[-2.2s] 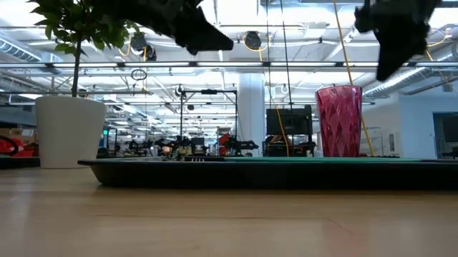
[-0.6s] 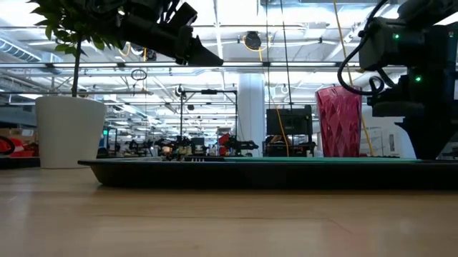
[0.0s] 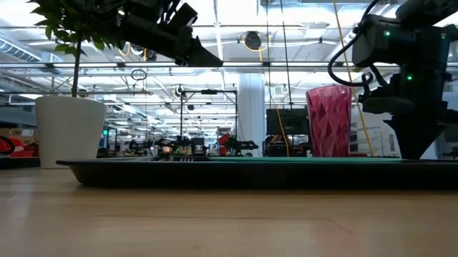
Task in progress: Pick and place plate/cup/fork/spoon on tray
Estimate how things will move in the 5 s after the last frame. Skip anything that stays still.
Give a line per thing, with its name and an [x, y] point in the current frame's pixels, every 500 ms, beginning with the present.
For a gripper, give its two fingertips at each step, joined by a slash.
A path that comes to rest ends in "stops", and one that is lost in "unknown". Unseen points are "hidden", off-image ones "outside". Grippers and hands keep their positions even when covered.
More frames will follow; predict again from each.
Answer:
robot's left gripper: [221, 64]/[221, 64] [221, 64]/[221, 64] [218, 41]/[219, 39] [214, 27]/[215, 24] [206, 23]/[205, 20] [208, 19]/[208, 15] outside [175, 11]/[175, 7] [138, 17]/[136, 13] [131, 28]/[130, 24] [118, 34]/[116, 29]
robot's right gripper: [405, 156]/[405, 156] [398, 155]/[398, 155] [404, 154]/[404, 154] [405, 135]/[405, 135] [367, 97]/[367, 97] [291, 41]/[291, 41] [278, 31]/[278, 31] [284, 17]/[284, 17] [316, 7]/[316, 7] [352, 22]/[352, 22] [358, 25]/[358, 25]

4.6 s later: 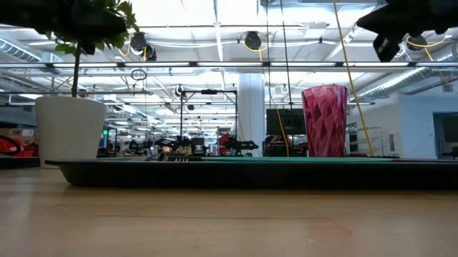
robot's left gripper: [128, 28]/[126, 23] [117, 35]/[115, 30] [109, 45]/[106, 40] [110, 58]/[109, 56] [113, 66]/[113, 66] [109, 47]/[109, 46] [115, 60]/[114, 59] stops
robot's right gripper: [356, 20]/[356, 20] [358, 28]/[358, 28] [365, 31]/[365, 31] [368, 32]/[368, 32] [365, 38]/[365, 38] [365, 37]/[365, 37] [378, 28]/[378, 28] [367, 58]/[367, 58] [368, 62]/[368, 62] stops

